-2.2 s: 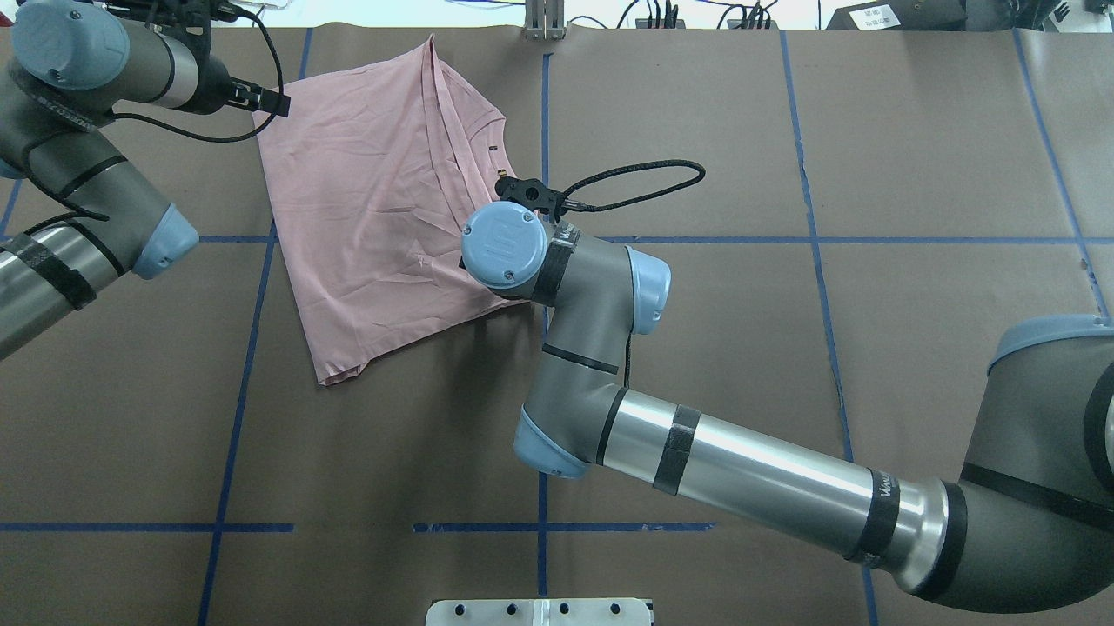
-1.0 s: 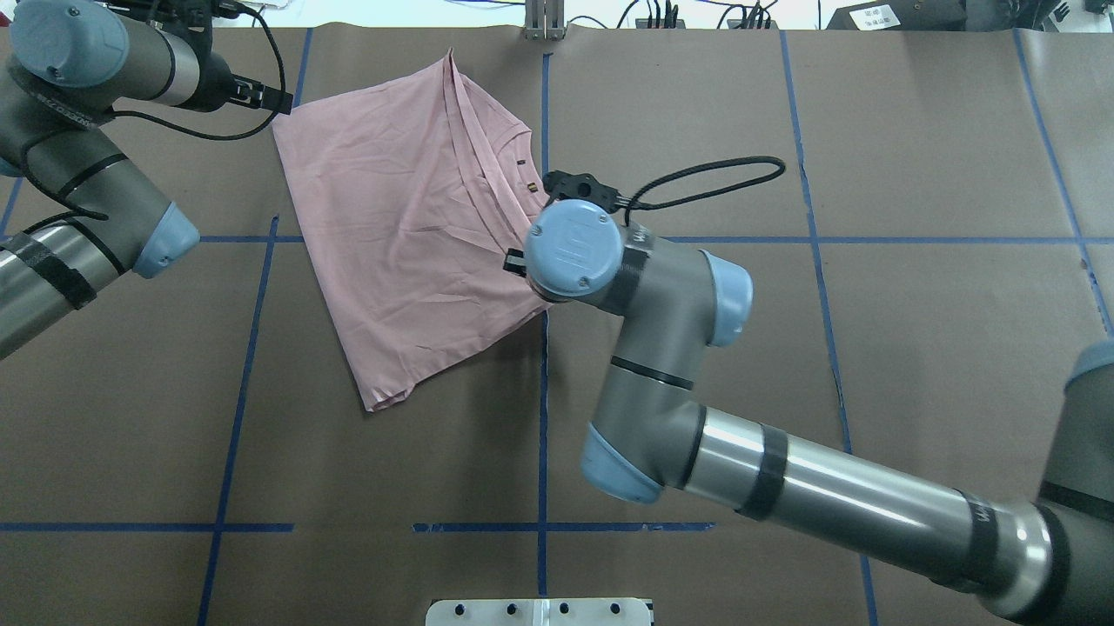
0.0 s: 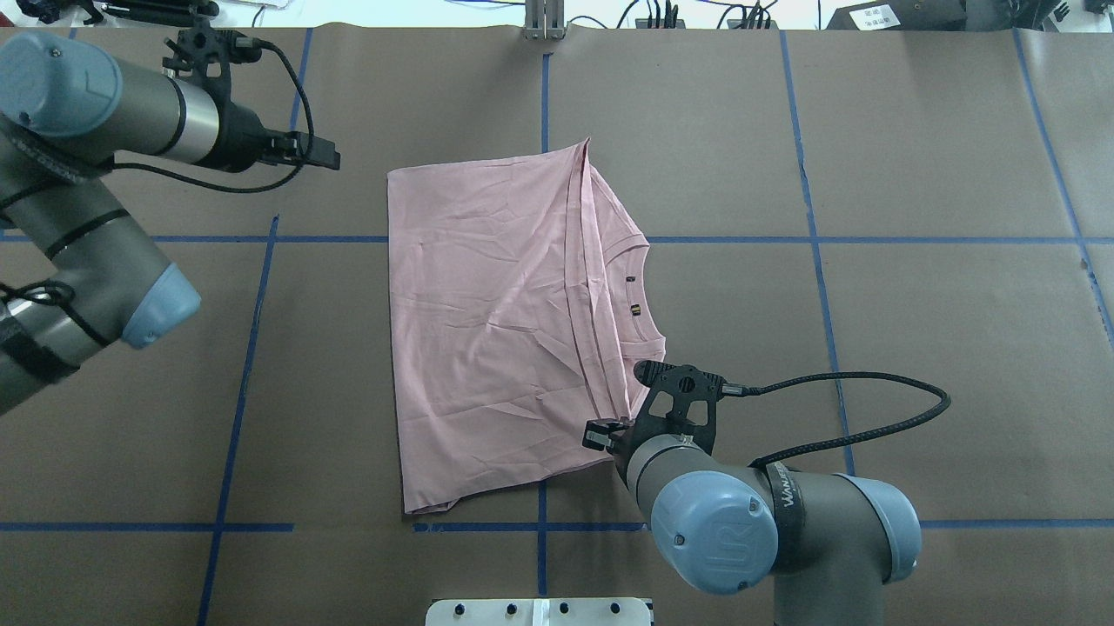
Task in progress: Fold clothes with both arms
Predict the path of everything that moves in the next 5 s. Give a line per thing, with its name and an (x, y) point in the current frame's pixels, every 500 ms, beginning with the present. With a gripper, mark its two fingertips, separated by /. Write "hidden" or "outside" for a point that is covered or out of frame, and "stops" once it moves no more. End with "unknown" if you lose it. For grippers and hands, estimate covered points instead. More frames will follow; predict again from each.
robot's left gripper: (283, 161)/(340, 166) (345, 321)/(405, 316) (373, 448)/(433, 436) (395, 495)/(423, 489) (397, 514)/(424, 509) (413, 515)/(417, 515) (412, 512)/(415, 511) (394, 514)/(431, 504) stops

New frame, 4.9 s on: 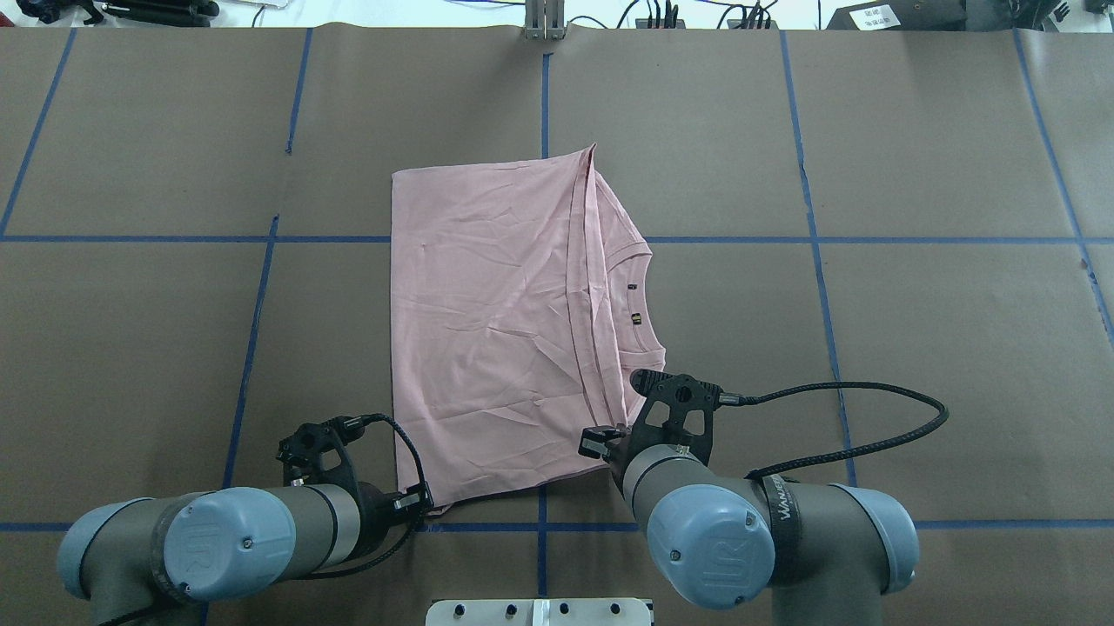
pink shirt: (513, 329) (513, 329) (514, 329) (524, 349) (534, 423) (525, 404) (517, 386) (513, 359) (520, 311) stops
robot's left gripper: (400, 511)/(425, 501) (404, 509)/(420, 503) (414, 499)/(415, 499) (402, 523)/(404, 523) (393, 532)/(395, 531) (399, 441)/(400, 440) (400, 362)/(401, 361) (392, 288)/(393, 288) (342, 223)/(360, 223) (307, 199)/(370, 204) (227, 152)/(297, 169)
robot's right gripper: (620, 431)/(623, 432) (620, 431)/(622, 432) (625, 431)/(628, 432) (652, 448)/(655, 448) (670, 485)/(674, 486) (632, 408)/(636, 409) (605, 322)/(608, 323) (593, 280)/(596, 281) (590, 229)/(603, 231) (562, 168)/(618, 168) (619, 133)/(687, 127)

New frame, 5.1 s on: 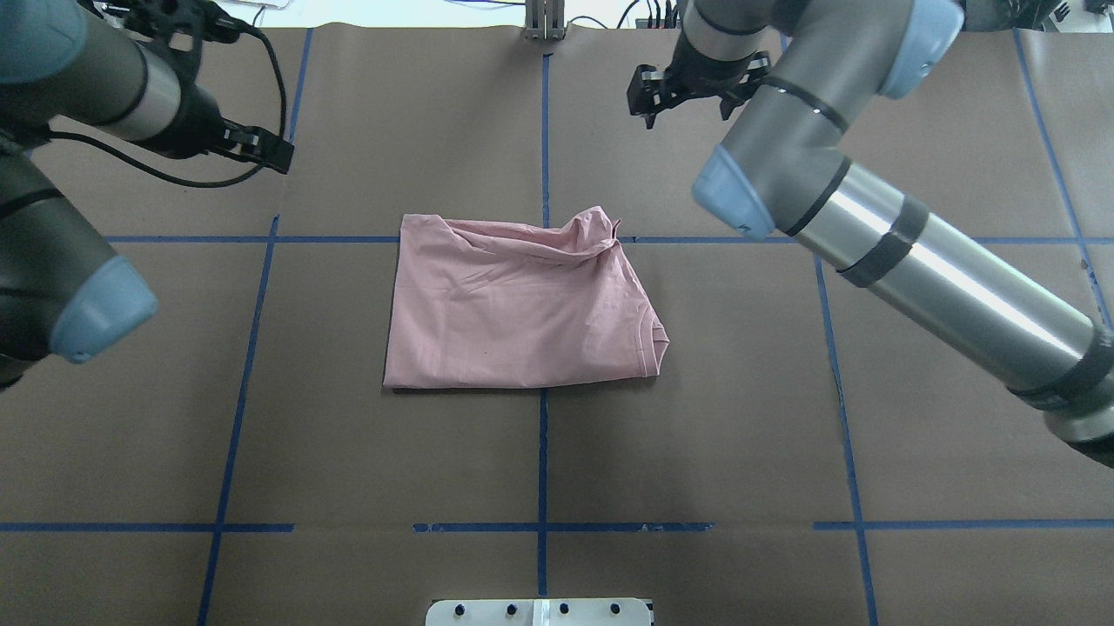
robot's left gripper: (204, 142)/(276, 162) outside outside outside outside outside outside stops
robot's right gripper: (634, 129)/(702, 122) (885, 75)/(956, 49) outside outside outside outside outside outside stops

